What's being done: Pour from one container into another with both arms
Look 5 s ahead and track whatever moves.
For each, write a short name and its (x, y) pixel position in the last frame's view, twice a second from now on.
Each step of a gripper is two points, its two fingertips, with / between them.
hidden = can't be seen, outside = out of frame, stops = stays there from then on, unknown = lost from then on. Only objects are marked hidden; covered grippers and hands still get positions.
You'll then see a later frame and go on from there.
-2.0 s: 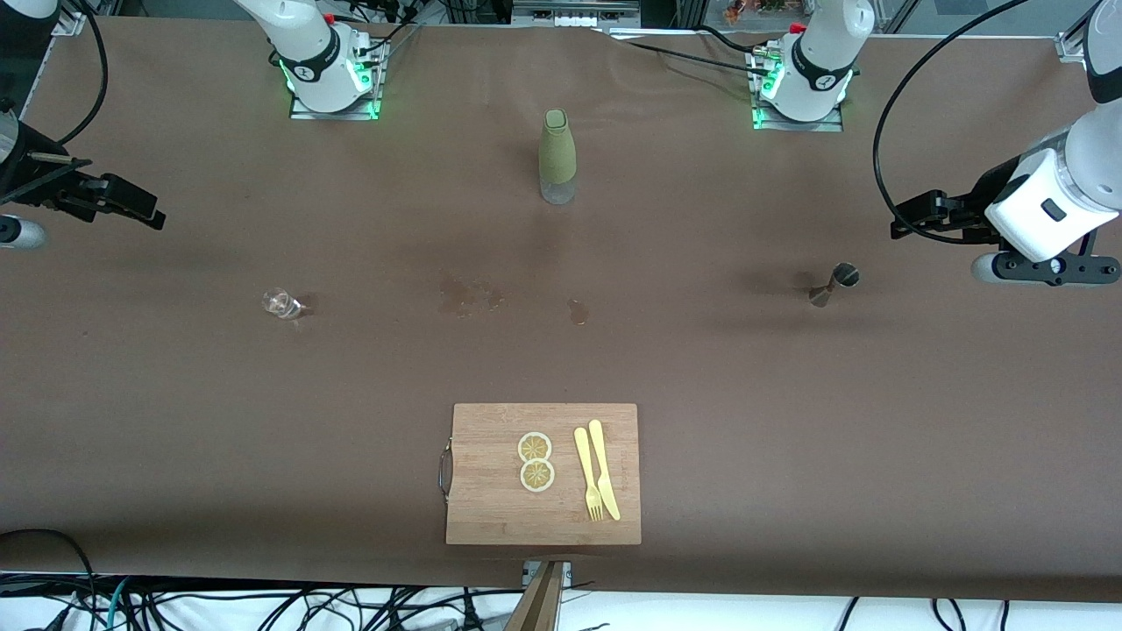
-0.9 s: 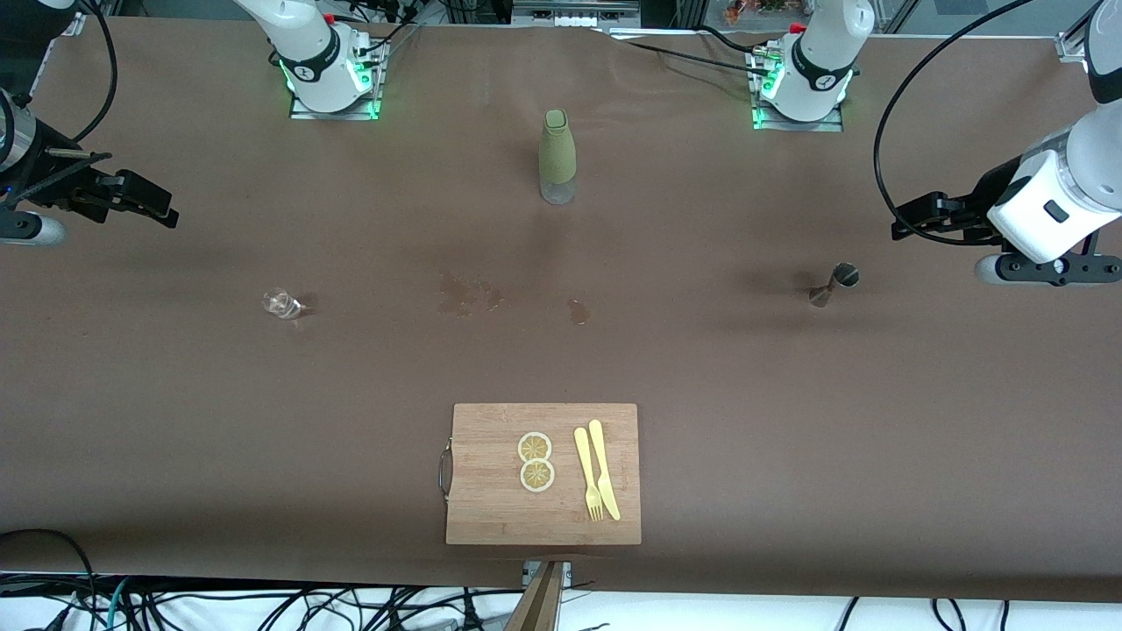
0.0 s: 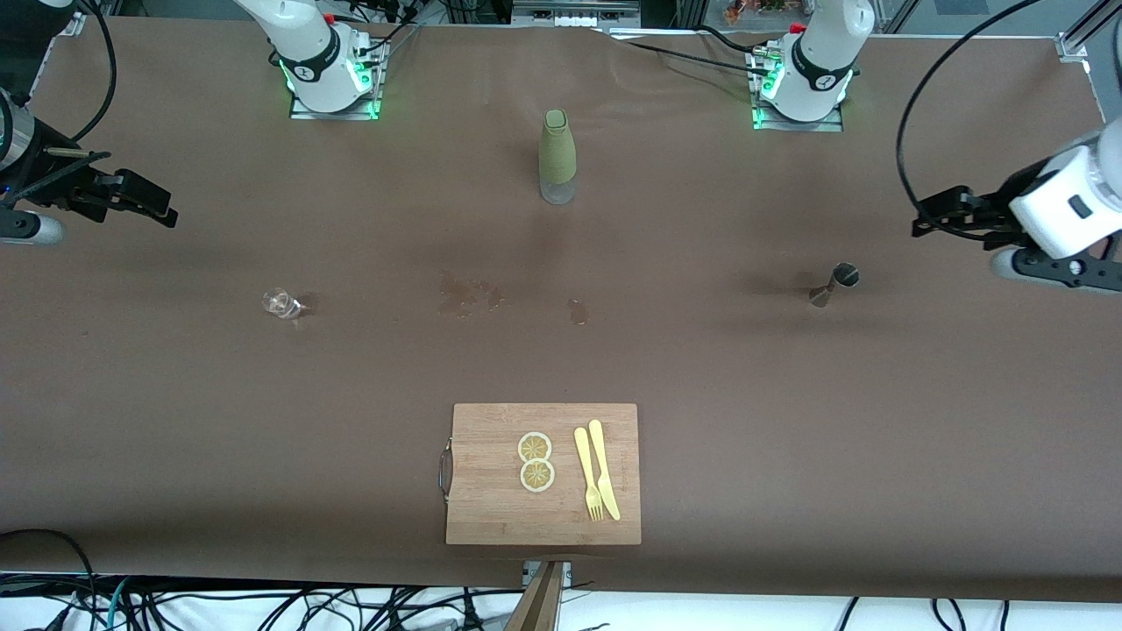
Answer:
robot's left gripper: (915, 230)/(981, 241) (943, 227)/(1004, 251) (965, 220)/(1008, 263) (960, 221)/(979, 273) (942, 221)/(946, 276) (908, 236)/(905, 288) (891, 244)/(889, 294) (867, 254)/(867, 300) (842, 259)/(847, 302) (828, 261)/(833, 305) (826, 263)/(831, 304)
robot's right gripper: (104, 216)/(170, 221) (111, 209)/(176, 213) (116, 207)/(180, 212) (92, 219)/(154, 213) (95, 255)/(134, 222) (160, 295)/(173, 249) (228, 327)/(231, 280) (272, 325)/(270, 281) (293, 319)/(288, 277) (306, 317)/(302, 286) (308, 309)/(307, 293)

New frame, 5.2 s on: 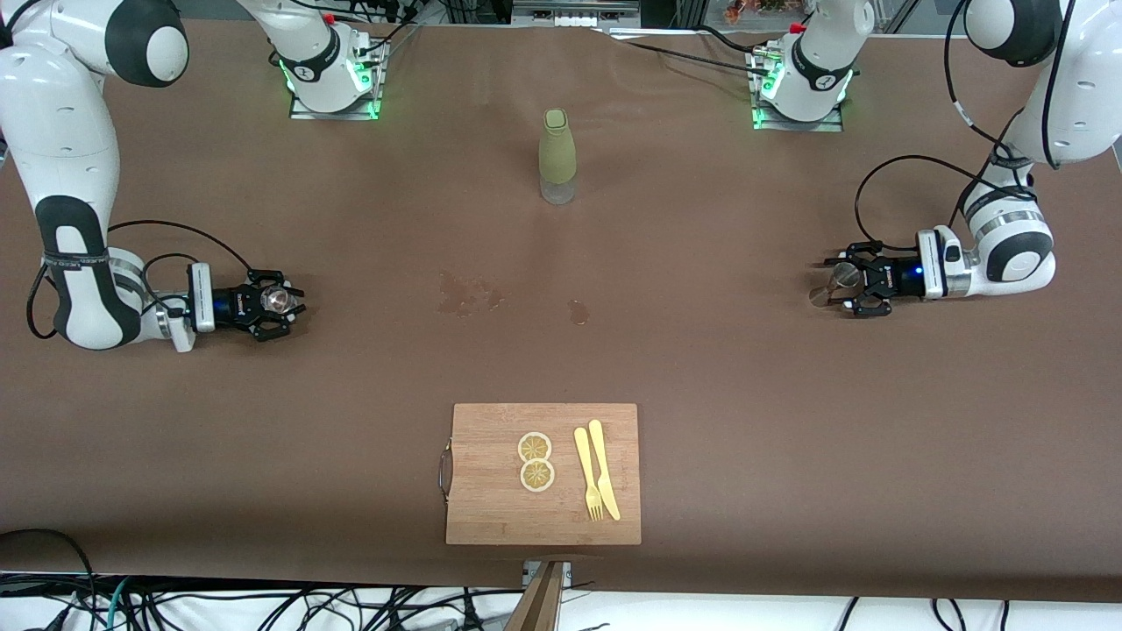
small clear glass cup: (282, 303) (289, 296) (314, 289) (338, 288) (360, 287) (373, 291) (381, 298) (388, 316) (409, 331) (437, 336) (452, 321)
metal jigger: (835, 284) (835, 284) (834, 282) (832, 277) (831, 274) (831, 275) (815, 277) (754, 284) (660, 290) (601, 291) (565, 291)
robot's left gripper: (825, 265)/(829, 302) (823, 266)/(827, 299) (827, 268)/(830, 295) (824, 269)/(827, 292) (820, 271)/(822, 288) (820, 274)/(821, 285) (815, 277)/(816, 287) (745, 282)/(745, 293) (653, 288)/(652, 299) (597, 290)/(597, 300) (546, 286)/(547, 297)
robot's right gripper: (308, 307)/(307, 292) (318, 296)/(317, 286) (346, 284)/(343, 275) (367, 281)/(363, 272) (390, 277)/(385, 268) (404, 280)/(399, 271) (408, 285)/(403, 276) (419, 312)/(416, 302) (440, 330)/(438, 319) (469, 350)/(469, 340) (491, 306)/(489, 295)

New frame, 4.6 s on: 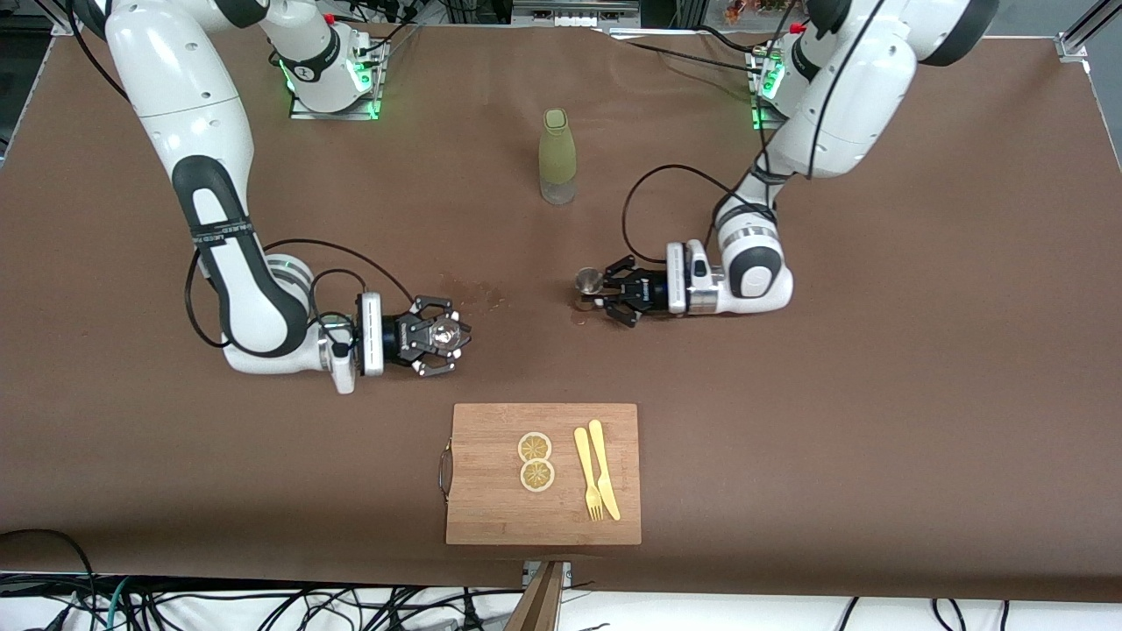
small clear glass cup: (445, 335) (455, 315) (465, 295) (473, 282) (479, 275) (477, 277) (481, 278) (482, 280) (486, 279) stops
metal jigger: (586, 291) (557, 292) (527, 292) (511, 294) stops
robot's left gripper: (580, 288)/(581, 299) (538, 285)/(538, 296) (515, 290)/(517, 300) (506, 292)/(507, 302) stops
robot's right gripper: (477, 340)/(476, 330) (490, 300)/(489, 290) (493, 298)/(493, 287) (499, 289)/(499, 279) (504, 285)/(504, 275) (497, 287)/(496, 276) (501, 289)/(500, 279) stops

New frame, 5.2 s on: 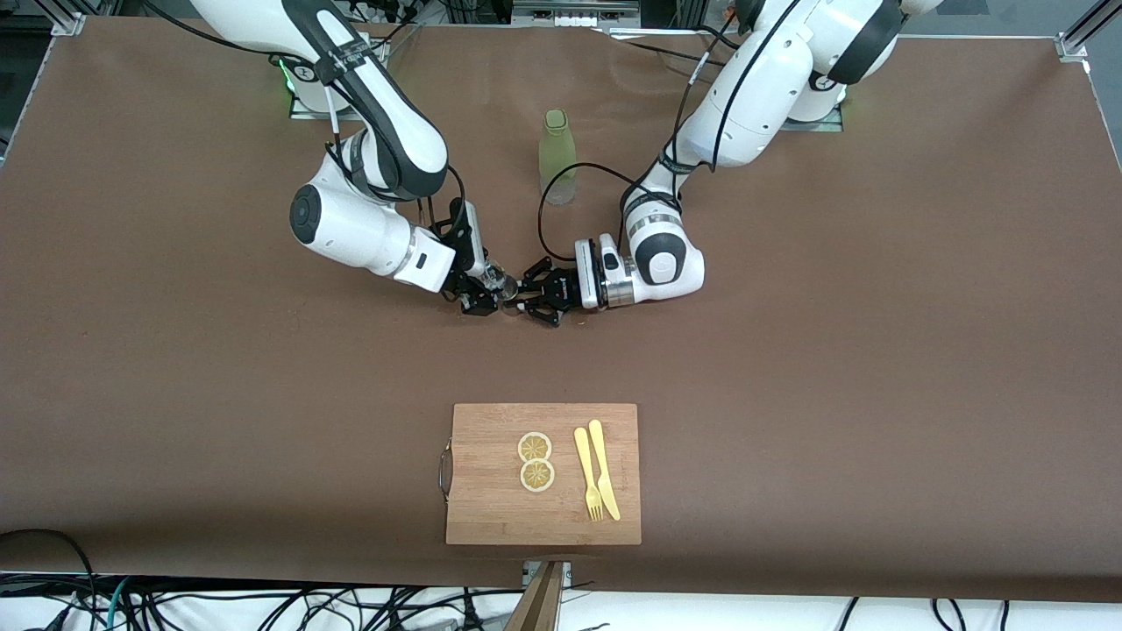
small clear glass cup: (494, 277) (494, 277) (487, 275) (443, 274) (400, 275) (360, 284) (320, 293) (302, 301) stops
metal jigger: (510, 296) (510, 296) (508, 296) (511, 301) (521, 305) (580, 301) (639, 298) (713, 304) (798, 317) (847, 296) (860, 290)
robot's left gripper: (502, 295)/(503, 305) (502, 295)/(503, 305) (502, 294)/(503, 305) (504, 297)/(505, 307) (512, 305)/(513, 315) (541, 303)/(542, 314) (621, 292)/(619, 302) (703, 307)/(701, 317) (791, 315)/(792, 326) (841, 295)/(843, 306) (850, 288)/(851, 299)
robot's right gripper: (502, 294)/(500, 285) (502, 295)/(500, 286) (502, 290)/(501, 281) (492, 283)/(492, 272) (426, 280)/(425, 269) (347, 298)/(348, 287) (326, 303)/(326, 293) (333, 310)/(334, 301) (336, 315)/(337, 305) (326, 329)/(330, 295) (296, 328)/(302, 285)

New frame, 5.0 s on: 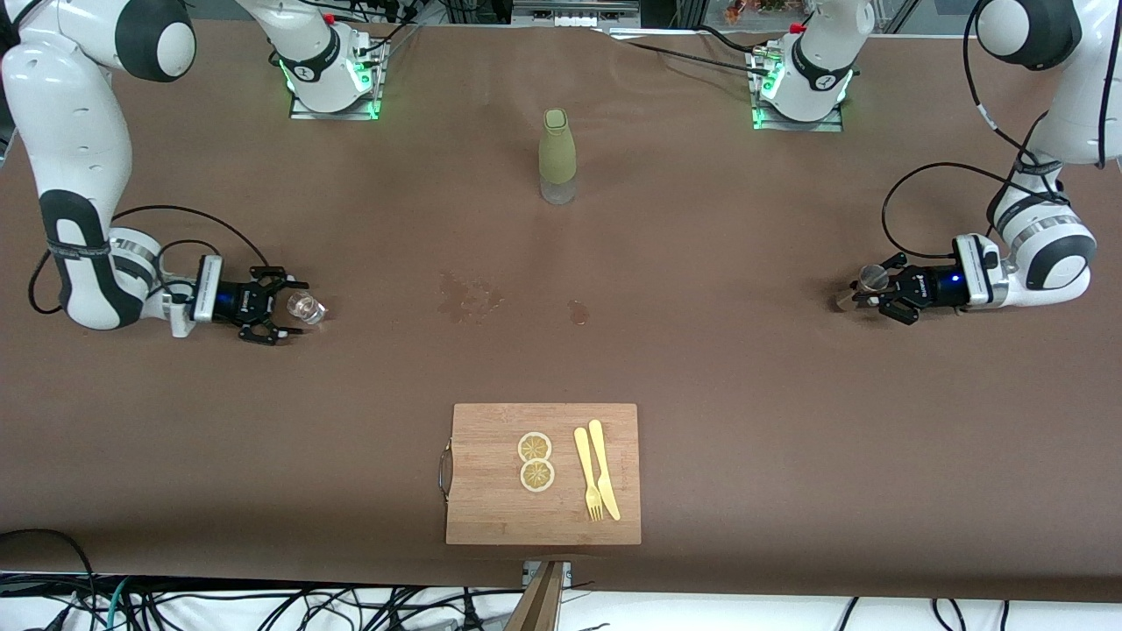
robot's left gripper: (851, 288)/(853, 298) (843, 292)/(844, 302) (839, 295)/(841, 305) (841, 288)/(845, 315) (884, 290)/(882, 335) (914, 296)/(909, 346) (893, 285)/(903, 333) (868, 264)/(905, 314) (927, 280)/(988, 318) (919, 257)/(988, 268) (902, 248)/(970, 255)
robot's right gripper: (301, 329)/(306, 287) (248, 309)/(250, 265) (192, 293)/(197, 243) (152, 280)/(167, 232) (131, 263)/(164, 228) (117, 242)/(176, 234) (126, 250)/(188, 250) (62, 222)/(127, 226) (65, 213)/(131, 217) (66, 221)/(132, 224) (68, 222)/(135, 225)

